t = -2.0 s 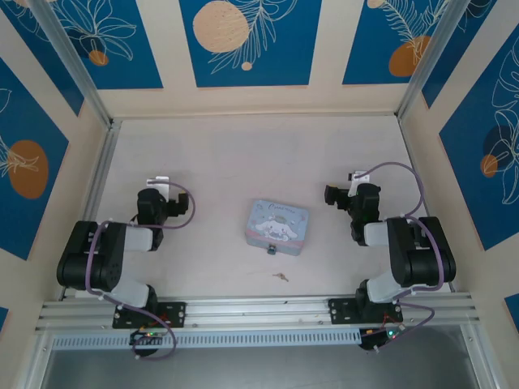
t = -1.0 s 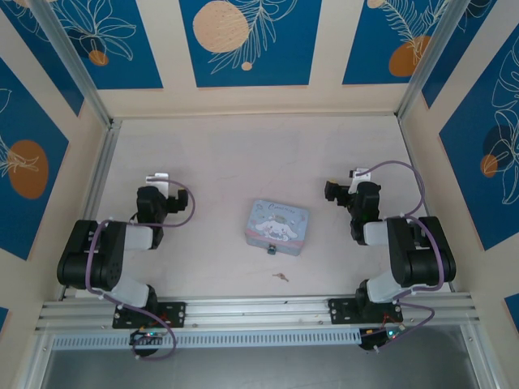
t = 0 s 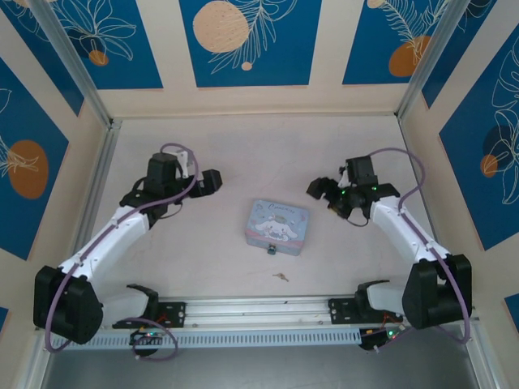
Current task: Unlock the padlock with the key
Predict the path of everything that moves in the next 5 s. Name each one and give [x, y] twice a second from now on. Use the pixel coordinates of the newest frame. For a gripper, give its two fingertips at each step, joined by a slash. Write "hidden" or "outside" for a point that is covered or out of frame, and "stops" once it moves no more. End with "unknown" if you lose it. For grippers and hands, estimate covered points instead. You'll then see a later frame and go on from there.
blue cartoon tin box: [277, 227] [277, 227] [270, 219] [267, 212] [268, 207] [269, 201] stops
small padlock: [272, 250] [272, 250] [268, 241] [267, 234] [268, 229] [268, 224] stops
robot's left gripper: [194, 183]/[219, 178] [227, 207]/[249, 202] [242, 215]/[261, 207] [243, 197]/[263, 188] [242, 195]/[262, 186] [230, 193]/[250, 183] [219, 192]/[239, 182] [218, 194]/[238, 184] [218, 195]/[238, 185] [218, 195]/[238, 185] [224, 193]/[242, 180]
robot's right gripper: [311, 192]/[329, 205] [297, 220]/[314, 232] [289, 214]/[298, 220] [286, 194]/[294, 200] [279, 181]/[296, 195] [282, 200]/[302, 210] [274, 263]/[287, 258] [279, 276]/[291, 270] [280, 276]/[288, 272] [282, 271]/[283, 271] [286, 227]/[286, 227]

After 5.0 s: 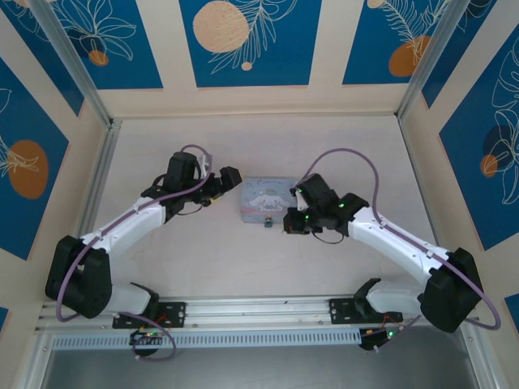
small key: hidden [281, 193] [277, 173] [273, 172] [274, 169] [275, 169] [275, 174] [274, 170] [273, 166] [272, 162] [271, 162]
robot's left gripper: [224, 193]/[242, 180] [254, 193]/[264, 174] [268, 180]/[267, 163] [275, 172]/[272, 160] [274, 171]/[272, 162] [273, 169]/[272, 165] [271, 171]/[271, 171] [270, 164]/[270, 164] [271, 161]/[271, 161] [268, 155]/[268, 155] [268, 156]/[268, 156]
robot's right gripper: [286, 226]/[286, 226] [281, 190]/[281, 191] [280, 169]/[280, 170] [275, 167]/[275, 167] [278, 167]/[278, 167] [279, 167]/[279, 168] [285, 169]/[290, 181] [292, 166]/[300, 176] [283, 161]/[286, 167] [273, 160]/[275, 165] [271, 159]/[273, 163]

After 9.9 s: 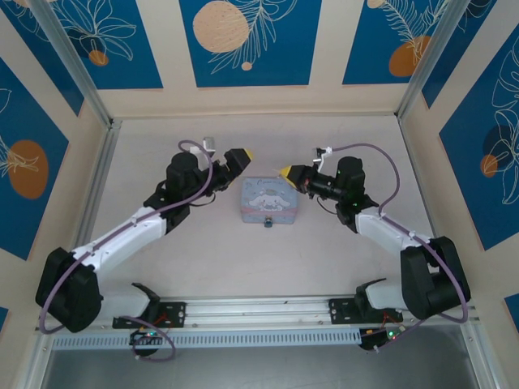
blue cartoon tin box: [269, 200] [269, 200] [269, 200] [272, 196] [275, 195] [278, 193] [281, 192] [284, 191] [286, 190] stops
small padlock: [268, 223] [268, 223] [268, 223] [269, 218] [272, 216] [276, 215] [278, 213] hidden hidden hidden [293, 211]
small key: [279, 174] [285, 193] [289, 192] [287, 186] [287, 186] [287, 186] [287, 187] [286, 187] [286, 187] [287, 187] [299, 173]
robot's left gripper: [240, 170]/[252, 156] [247, 228]/[268, 227] [256, 228]/[276, 232] [262, 221]/[281, 225] [273, 216]/[291, 217] [276, 216]/[292, 216] [280, 216]/[297, 217] [284, 216]/[299, 214] [289, 217]/[304, 218] [294, 214]/[308, 212] [285, 213]/[303, 213]
robot's right gripper: [283, 171]/[283, 171] [289, 189]/[289, 190] [292, 190]/[293, 190] [291, 184]/[291, 184] [290, 185]/[290, 185] [291, 184]/[291, 184] [291, 184]/[291, 184] [290, 185]/[290, 185] [290, 185]/[290, 185] [291, 185]/[291, 186] [303, 173]/[303, 173]

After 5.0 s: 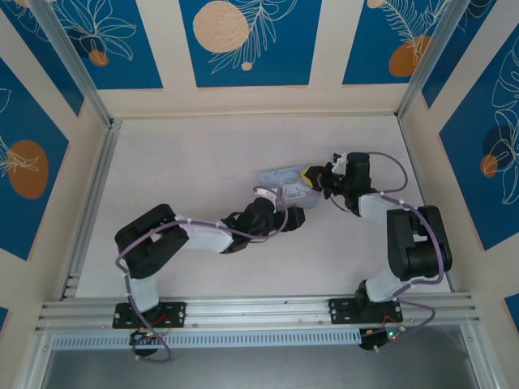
blue cartoon tin box: [289, 189] [289, 189] [287, 190] [275, 195] [276, 193] [267, 194] [260, 194] [260, 194] [260, 194] [264, 189] [267, 186]
small padlock: [293, 211] [293, 211] [290, 212] [281, 218] [282, 215] hidden [263, 217] [263, 217] [263, 217] [264, 211] [266, 208]
small key: [299, 173] [316, 165] [311, 176] [298, 182] [301, 184] [295, 191] [298, 186] [290, 174] [277, 182] stops
robot's left gripper: [285, 213]/[303, 213] [262, 212]/[283, 211] [250, 210]/[273, 208] [251, 211]/[273, 211] [264, 220]/[286, 220] [259, 218]/[282, 218] [246, 217]/[269, 217] [247, 226]/[269, 229] [252, 222]/[273, 226] [259, 213]/[279, 217] [267, 208]/[286, 208]
robot's right gripper: [302, 174]/[302, 174] [322, 164]/[322, 164] [310, 175]/[310, 175] [302, 180]/[302, 180] [303, 186]/[303, 186] [295, 190]/[295, 190] [303, 190]/[303, 190] [293, 172]/[293, 172] [279, 180]/[279, 180] stops

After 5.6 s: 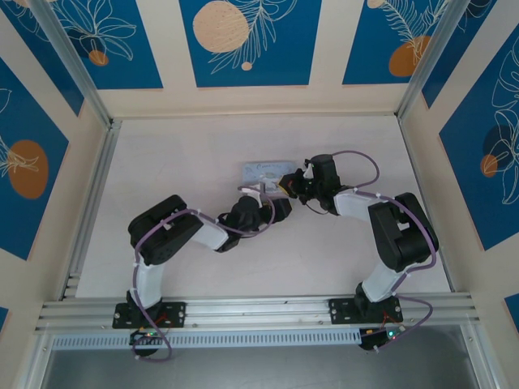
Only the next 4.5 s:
small padlock: [268, 204] [268, 204] hidden hidden hidden hidden [271, 203] [272, 202] [274, 198] [276, 193]
small key: [276, 185] [276, 185] [276, 185] [276, 185] [276, 185] [281, 179] [292, 185] [295, 208] stops
robot's left gripper: [273, 206]/[290, 203] [273, 207]/[289, 203] [275, 206]/[286, 200] [275, 208]/[281, 204] [275, 208]/[279, 205] [276, 207]/[277, 207] [271, 208]/[272, 208] [273, 207]/[273, 207] [274, 200]/[274, 200] [275, 195]/[275, 195]
robot's right gripper: [278, 184]/[279, 184] [278, 183]/[278, 183] [278, 183]/[278, 183] [278, 183]/[278, 183] [278, 183]/[278, 183] [281, 181]/[281, 181] [295, 178]/[295, 179] [297, 217]/[297, 217] [296, 213]/[296, 213] [297, 208]/[297, 208]

